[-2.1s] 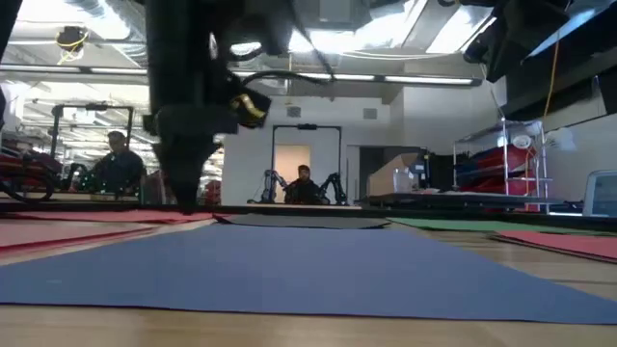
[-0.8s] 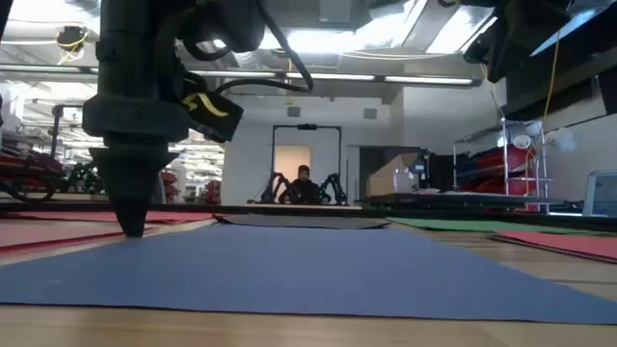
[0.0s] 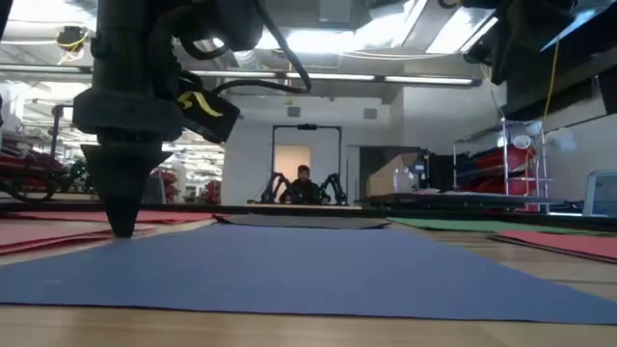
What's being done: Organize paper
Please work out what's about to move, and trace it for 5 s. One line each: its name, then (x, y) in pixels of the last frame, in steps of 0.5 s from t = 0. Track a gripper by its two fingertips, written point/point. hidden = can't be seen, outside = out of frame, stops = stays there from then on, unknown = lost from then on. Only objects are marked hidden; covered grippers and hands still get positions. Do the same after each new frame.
red paper sheet: (578, 245) (578, 245) (578, 245) (578, 245) (579, 245) (577, 241) (562, 225) (543, 211) (527, 207) (516, 205) (510, 217)
left gripper: (121, 238)/(126, 236) (205, 209)/(210, 207) (223, 194)/(228, 192) (216, 192)/(223, 190) (211, 191)/(218, 188) (221, 186)/(227, 183) (268, 163)/(272, 160) (353, 118)/(360, 111) (396, 101)/(408, 89) (397, 107)/(414, 90) (410, 123)/(419, 113)
right gripper: (494, 83)/(498, 84) (509, 108)/(520, 111) (523, 200)/(539, 200) (521, 217)/(543, 221) (521, 232)/(544, 238) (518, 228)/(525, 229) (485, 180)/(492, 180) (462, 139)/(468, 139) (447, 123)/(453, 124) (434, 118)/(440, 119) (431, 117)/(437, 118)

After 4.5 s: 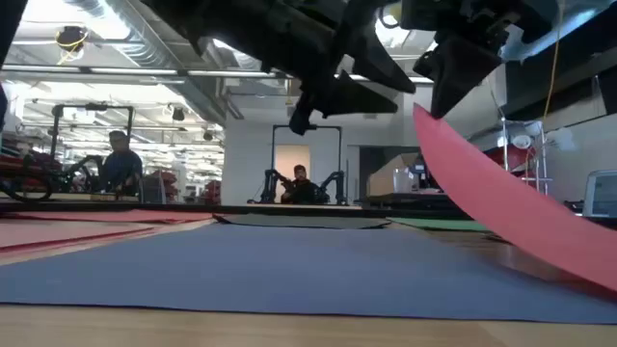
red paper sheet: (516, 205) (509, 218) (505, 224) (462, 215) (350, 203) (213, 193) (132, 186) (117, 184) (112, 190) stops
left gripper: (397, 108)/(415, 91) (410, 124)/(419, 115) (417, 126)/(422, 122) (372, 108)/(376, 104) (286, 103)/(290, 100) (213, 119)/(218, 117) (164, 125)/(168, 124) (141, 121)/(146, 120) (137, 144)/(141, 143) (145, 146)/(150, 145) (153, 156)/(158, 155)
right gripper: (433, 118)/(439, 119) (431, 117)/(437, 118) (431, 116)/(438, 117) (442, 88)/(448, 90) (453, 58)/(459, 59) (456, 59)/(461, 61) (458, 60)/(464, 62) stops

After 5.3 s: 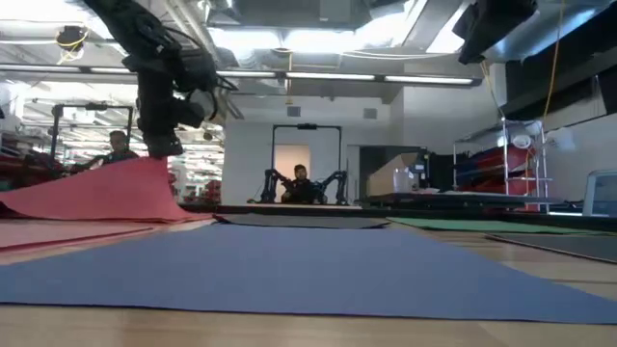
red paper sheet: (110, 194) (110, 195) (110, 194) (104, 208) (104, 209) (104, 209) (104, 209) (104, 209) (104, 209) (104, 209) (110, 211)
left gripper: (157, 161)/(162, 160) (159, 164)/(165, 158) (161, 167)/(170, 155) (174, 153)/(185, 138) (177, 168)/(183, 161) (200, 180)/(203, 177) (253, 188)/(256, 185) (253, 176)/(257, 174) (182, 167)/(186, 166) (148, 194)/(152, 193) (144, 215)/(149, 214)

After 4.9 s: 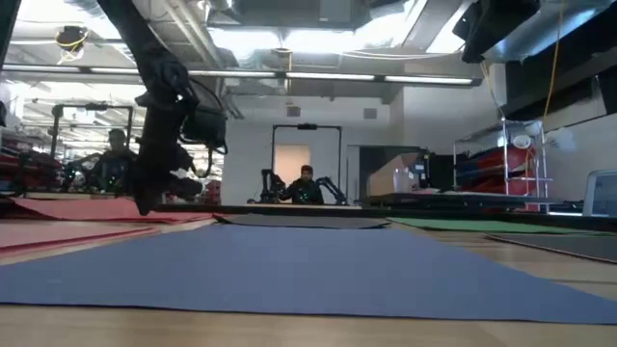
red paper sheet: (106, 210) (126, 215) (130, 215) (136, 216) (143, 216) (144, 216) (142, 216) (139, 216) (135, 216) stops
stack of dark gray paper: (303, 221) (303, 221) (303, 221) (310, 221) (326, 222) stops
left gripper: (142, 215)/(147, 214) (155, 216)/(159, 215) (210, 214)/(215, 213) (264, 215)/(269, 214) (277, 208)/(282, 207) (258, 214)/(263, 213) (242, 220)/(247, 220) (234, 217)/(239, 217) (229, 217)/(234, 217) (222, 214)/(226, 214) (202, 207)/(207, 207)

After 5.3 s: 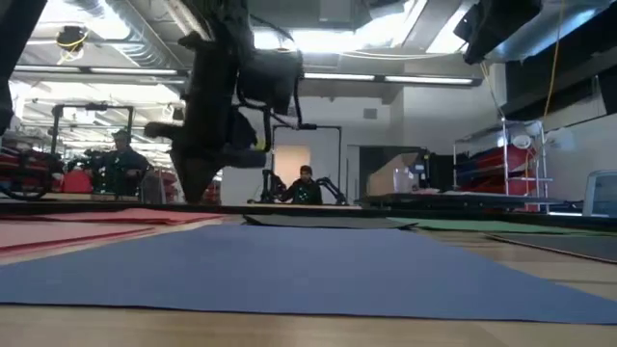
left gripper: (190, 203)/(195, 203) (197, 225)/(202, 225) (181, 225)/(187, 225) (192, 222)/(197, 222) (264, 173)/(268, 171) outside outside outside (270, 36)/(274, 30) (262, 41)/(266, 35) (260, 44)/(264, 37)
right gripper: (465, 62)/(470, 64) (465, 62)/(470, 64) (465, 62)/(470, 64) (466, 62)/(471, 64) (491, 64)/(498, 65) (509, 137)/(522, 136) (526, 197)/(543, 195) (555, 205)/(573, 204) (559, 226)/(577, 228) (506, 233)/(520, 238) (496, 236)/(507, 239)

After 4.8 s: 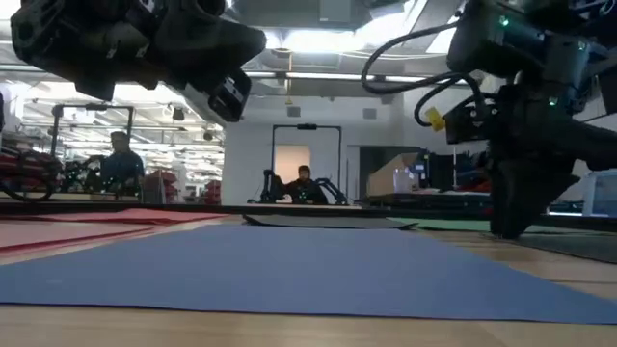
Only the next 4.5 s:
dark gray paper sheet: (575, 246) (575, 244) (558, 227) (491, 210) (402, 197) (345, 191) (322, 196) (319, 200) (323, 214) (324, 217)
left gripper: (261, 44)/(265, 38) (257, 43)/(261, 37) (252, 30)/(257, 24) (239, 9)/(243, 3) (243, 8)/(247, 2) (245, 9)/(249, 3) (246, 12)/(250, 6) (248, 13)/(251, 8) (248, 13)/(252, 8) (265, 76)/(269, 69)
right gripper: (496, 235)/(509, 239) (496, 236)/(504, 238) (463, 194)/(469, 195) (383, 133)/(389, 134) (351, 135)/(356, 136) (309, 134)/(314, 135) (292, 150)/(296, 151) (290, 159)/(295, 161) (289, 160)/(296, 158) (339, 146)/(345, 146)

